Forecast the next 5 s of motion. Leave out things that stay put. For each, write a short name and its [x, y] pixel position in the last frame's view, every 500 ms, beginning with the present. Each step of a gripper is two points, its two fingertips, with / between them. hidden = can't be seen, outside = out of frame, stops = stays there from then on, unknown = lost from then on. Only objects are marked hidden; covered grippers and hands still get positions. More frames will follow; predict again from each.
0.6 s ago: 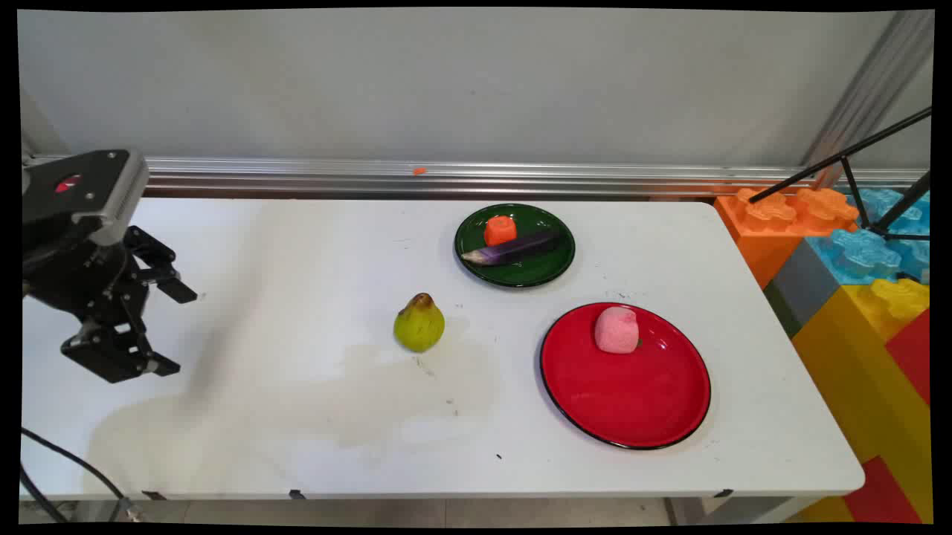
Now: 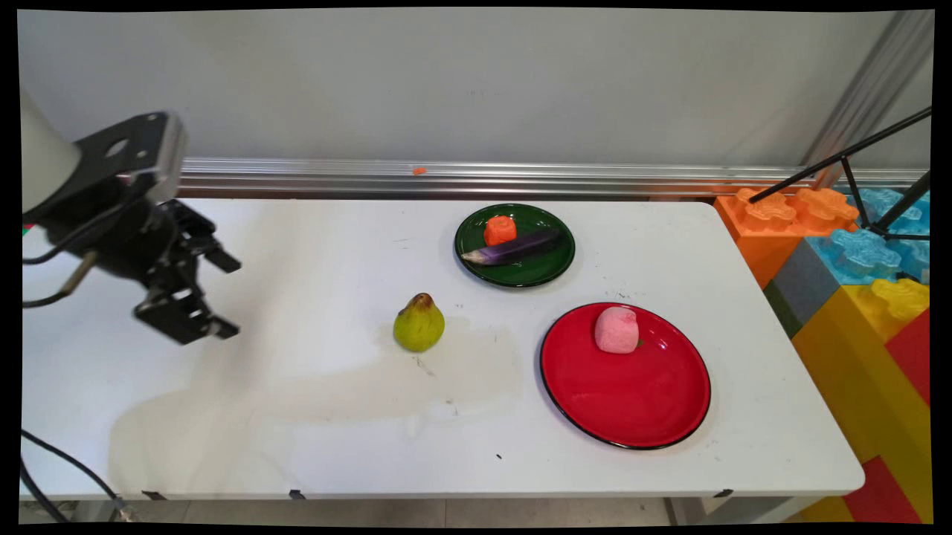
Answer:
robot gripper: [235, 331]/[238, 266] [311, 285]/[304, 227] [387, 238]/[369, 188] [421, 220]/[405, 182] [449, 207]/[436, 181] [470, 216]/[459, 197] [488, 228]/[478, 207] [500, 234]/[491, 213] [504, 236]/[495, 215] stops

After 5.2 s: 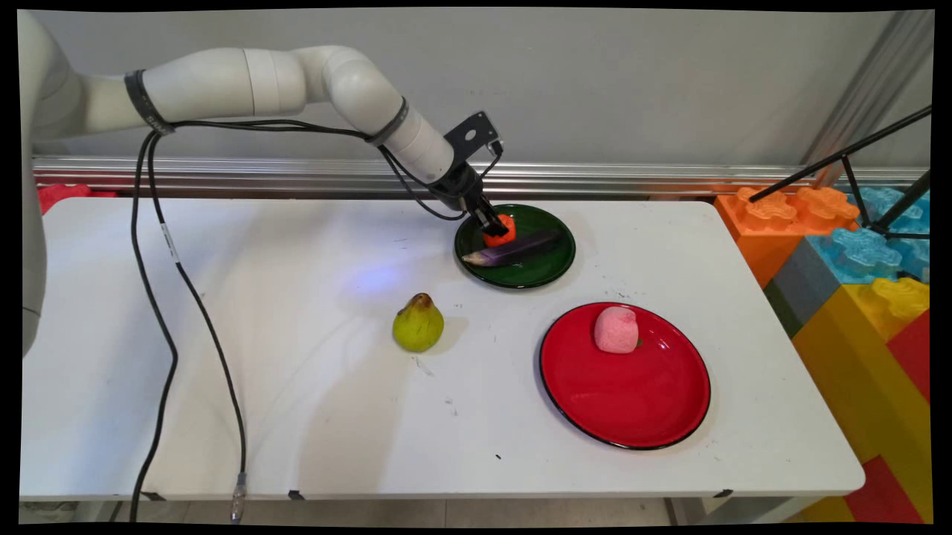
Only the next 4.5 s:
orange toy pepper: [500, 230] [510, 217] [528, 199] [540, 209] [523, 262] [506, 315] [486, 363] [470, 394] [465, 406] [465, 409]
robot gripper: [503, 233]/[498, 220] [514, 218]/[508, 205] [533, 199]/[527, 185] [546, 209]/[539, 192] [528, 263]/[521, 242] [510, 316]/[503, 292] [490, 364]/[487, 337] [474, 397]/[475, 366] [469, 411]/[471, 378] [469, 415]/[473, 382]

